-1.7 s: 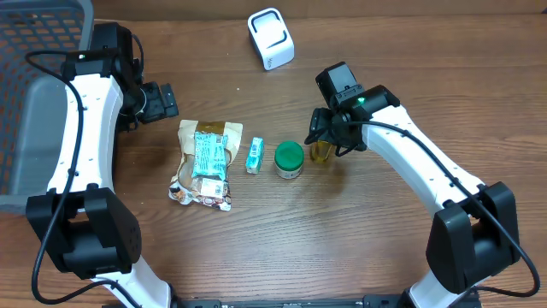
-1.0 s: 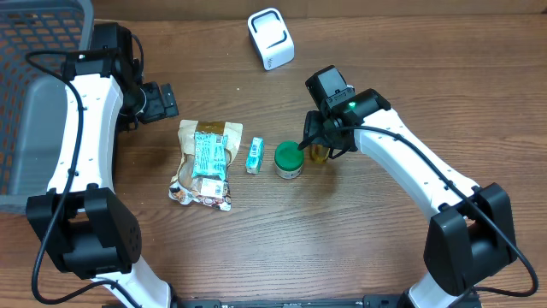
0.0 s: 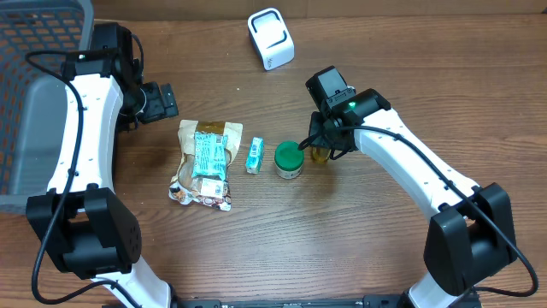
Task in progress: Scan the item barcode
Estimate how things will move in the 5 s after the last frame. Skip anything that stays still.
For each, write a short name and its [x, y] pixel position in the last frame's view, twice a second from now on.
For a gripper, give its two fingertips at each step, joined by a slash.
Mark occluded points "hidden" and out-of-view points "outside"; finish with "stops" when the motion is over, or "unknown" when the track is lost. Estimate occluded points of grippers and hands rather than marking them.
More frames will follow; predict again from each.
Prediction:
yellow liquid bottle with silver cap: [323, 145] [323, 145] [323, 145] [323, 145] [323, 145] [325, 143] [326, 143] [328, 137] [332, 121] [310, 159] [306, 167]
robot's right gripper: [318, 137]/[336, 140] [320, 137]/[334, 139] [321, 138]/[334, 140] [322, 138]/[334, 139] [321, 137]/[336, 139] [320, 132]/[340, 135] [321, 132]/[340, 134] [329, 130]/[341, 132] [340, 107]/[349, 111] [321, 146]/[326, 148] [323, 155]/[328, 156]

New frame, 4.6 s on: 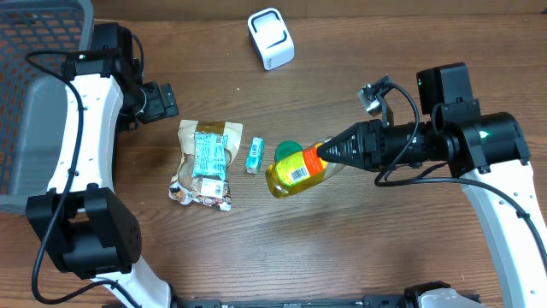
yellow liquid bottle with silver cap: [306, 167] [306, 167] [306, 166] [307, 165] [314, 162] [321, 158] [332, 158] [350, 163] [362, 165] [354, 157] [349, 158]
robot's right gripper: [322, 153]/[327, 154] [323, 155]/[328, 156] [323, 155]/[328, 155] [322, 152]/[327, 152] [322, 150]/[327, 150] [326, 148]/[333, 147] [340, 142]/[350, 144] [354, 146]/[365, 150] [368, 152]/[380, 157] [353, 144]/[365, 147] [350, 146]/[362, 149]

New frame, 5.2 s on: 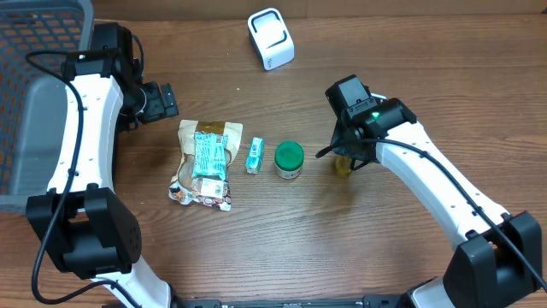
yellow liquid bottle with silver cap: [347, 157] [345, 155] [343, 153] [342, 152] [342, 152] [342, 152] [342, 152] [342, 152] [342, 152] [342, 152] [340, 141]
robot's right gripper: [347, 145]/[359, 148] [343, 142]/[354, 145] [336, 141]/[361, 147] [340, 142]/[357, 147] [340, 142]/[357, 146] [340, 141]/[357, 146] [338, 141]/[359, 147] [336, 141]/[360, 147] [336, 141]/[360, 147] [340, 141]/[356, 145] [341, 141]/[354, 144]

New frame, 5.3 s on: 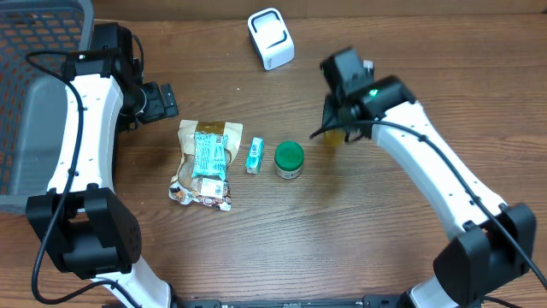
yellow liquid bottle with silver cap: [338, 126] [328, 46] hidden [279, 17] [279, 11] [277, 9] hidden hidden hidden hidden [403, 117]
robot's right gripper: [336, 112]/[350, 113] [326, 38]/[341, 35] [303, 30]/[315, 22] [269, 28]/[277, 18] [269, 20]/[277, 11] [268, 19]/[276, 10] [270, 31]/[277, 23] [273, 31]/[281, 24] [321, 51]/[333, 47] [404, 89]/[416, 92] [406, 102]/[417, 106]

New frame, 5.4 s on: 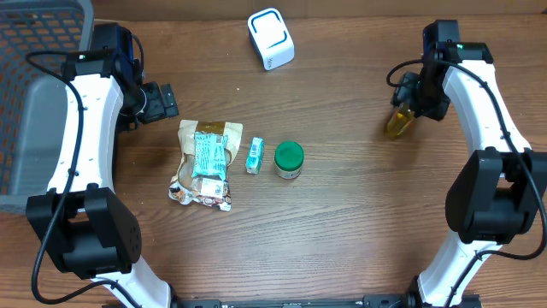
robot's right gripper: [396, 104]/[422, 113] [403, 82]/[437, 94] [349, 73]/[381, 78] [284, 115]/[326, 117] [281, 123]/[323, 125] [281, 123]/[323, 125] [282, 123]/[323, 125] [282, 123]/[323, 125] [281, 123]/[323, 125] [279, 132]/[320, 135] [282, 133]/[317, 135]

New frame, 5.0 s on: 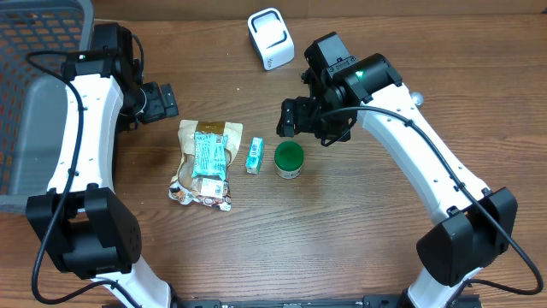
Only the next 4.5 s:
robot's right gripper: [282, 133]/[317, 135] [282, 132]/[317, 136] [279, 133]/[313, 140] [270, 129]/[313, 138] stops

